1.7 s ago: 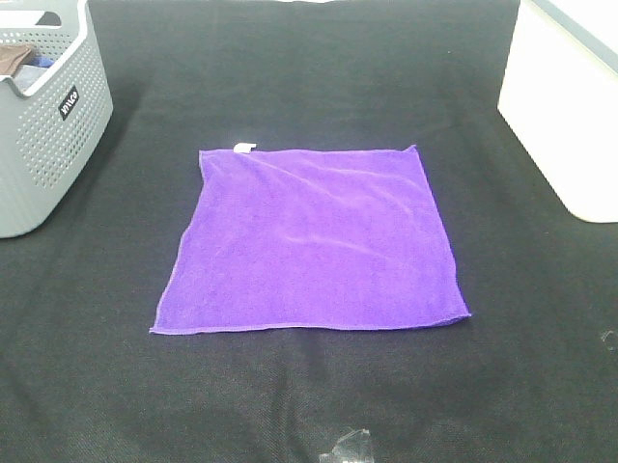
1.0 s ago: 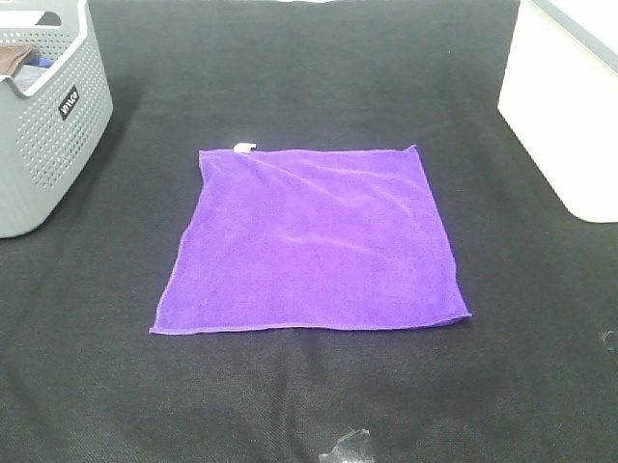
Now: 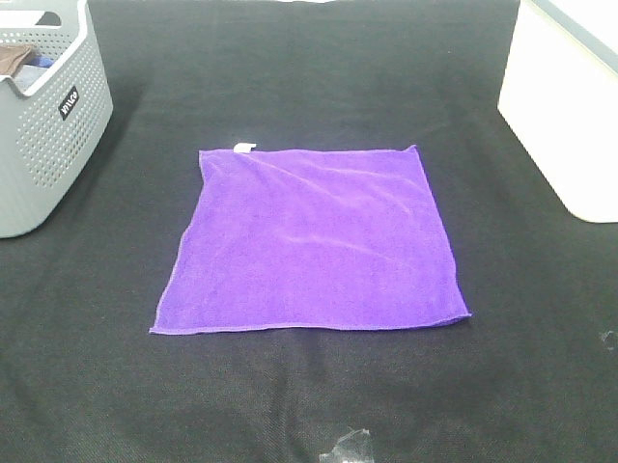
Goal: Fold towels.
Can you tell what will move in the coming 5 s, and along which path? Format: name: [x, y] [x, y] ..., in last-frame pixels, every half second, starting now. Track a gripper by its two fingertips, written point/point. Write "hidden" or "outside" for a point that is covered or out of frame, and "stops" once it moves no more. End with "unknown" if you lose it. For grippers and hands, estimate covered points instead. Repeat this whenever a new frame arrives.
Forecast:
left gripper: outside outside outside outside [65, 232]/[0, 237] [122, 264]/[48, 276] [151, 294]/[75, 308] [163, 304]/[89, 319] [211, 301]/[140, 312] [250, 301]/[184, 309] [246, 307]/[195, 313]
right gripper: outside outside outside [576, 195]/[616, 214] [469, 219]/[548, 237] [460, 271]/[532, 290] [453, 287]/[520, 306] [449, 283]/[515, 305] [431, 281]/[491, 303] [405, 287]/[456, 299] [399, 297]/[436, 300]

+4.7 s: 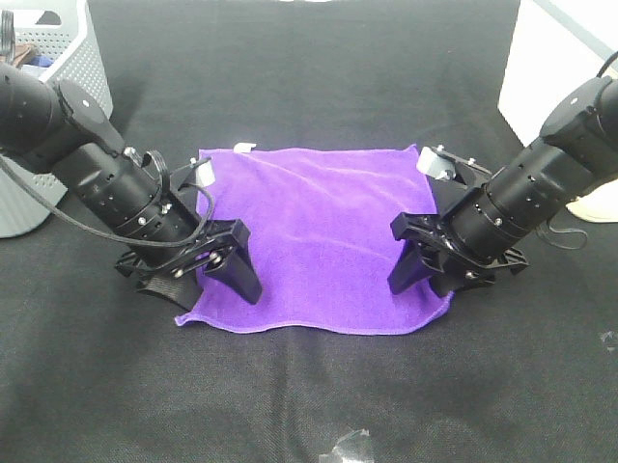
purple towel: [314, 243] [313, 245] [313, 247] [303, 236] [293, 223] [293, 203] [300, 206] [301, 213] stops
left gripper: [256, 302]/[191, 310] [237, 312]/[199, 316] [218, 322]/[207, 323] [178, 282]/[171, 282] [135, 233]/[128, 234] [168, 178]/[161, 179] [204, 180]/[197, 181] [219, 202]/[210, 202] [208, 197]/[174, 197] [194, 192]/[139, 198] [198, 203]/[150, 221]
right gripper: [394, 291]/[441, 296] [403, 302]/[431, 304] [411, 312]/[420, 312] [421, 279]/[428, 280] [432, 238]/[439, 242] [402, 159]/[409, 162] [398, 165]/[405, 168] [395, 191]/[403, 192] [390, 182]/[419, 185] [388, 166]/[437, 171] [389, 171]/[439, 176]

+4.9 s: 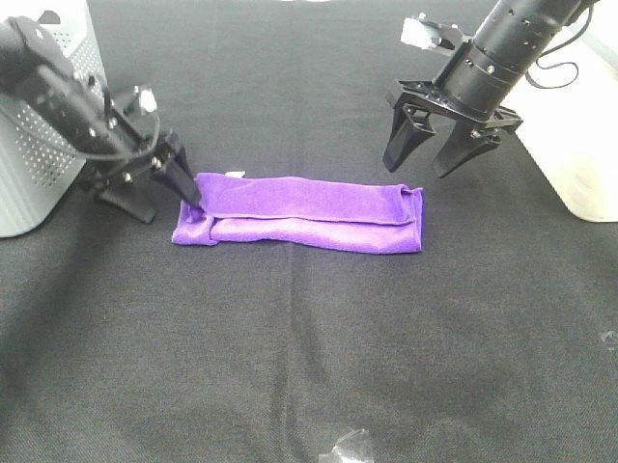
purple towel: [301, 213] [301, 213] [302, 213] [305, 212] [297, 207] [289, 188] [330, 212] [372, 219] stops
left gripper: [198, 204]/[150, 221] [206, 203]/[158, 220] [238, 204]/[185, 218] [250, 203]/[212, 210] [218, 201]/[211, 201] [235, 143]/[228, 144] [332, 185]/[324, 186] [436, 174]/[388, 156] [374, 145]/[323, 123] [241, 93]/[181, 72] [135, 46]/[68, 29]
right gripper: [389, 171]/[438, 176] [389, 172]/[440, 177] [391, 176]/[441, 182] [393, 175]/[445, 183] [396, 170]/[447, 179] [410, 113]/[463, 123] [424, 70]/[479, 81] [433, 42]/[492, 54] [439, 43]/[498, 53] [459, 46]/[522, 52] [477, 47]/[544, 49]

